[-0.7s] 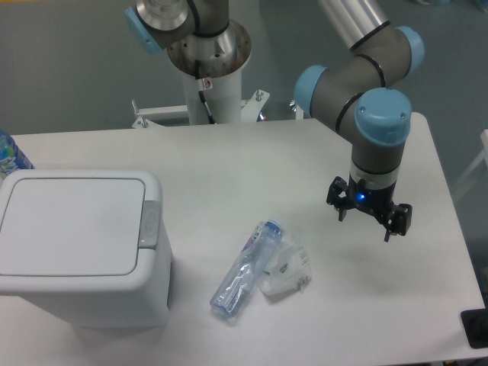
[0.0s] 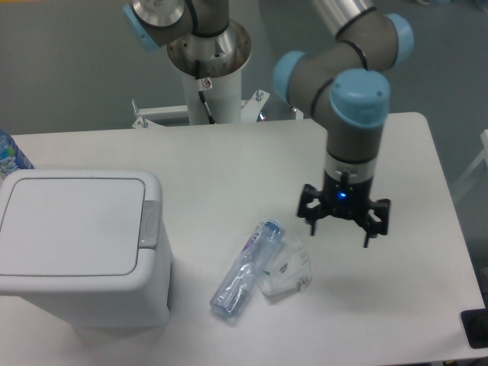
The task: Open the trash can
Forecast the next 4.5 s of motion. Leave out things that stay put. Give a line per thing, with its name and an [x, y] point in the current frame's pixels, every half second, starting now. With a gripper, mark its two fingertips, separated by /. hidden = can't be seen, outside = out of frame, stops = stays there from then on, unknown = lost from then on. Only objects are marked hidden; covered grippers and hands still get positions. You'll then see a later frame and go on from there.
white trash can lid: [71, 226] [71, 226] [71, 226] [71, 226] [71, 226] [71, 226] [41, 215] [6, 202] stops
gripper: [364, 243]/[315, 231] [280, 236]/[224, 229] [217, 232]/[157, 223] [210, 232]/[151, 223] [211, 237]/[153, 228] [212, 239]/[155, 230] [213, 240]/[155, 232] [234, 237]/[175, 230] [338, 243]/[284, 238] [379, 246]/[329, 237]

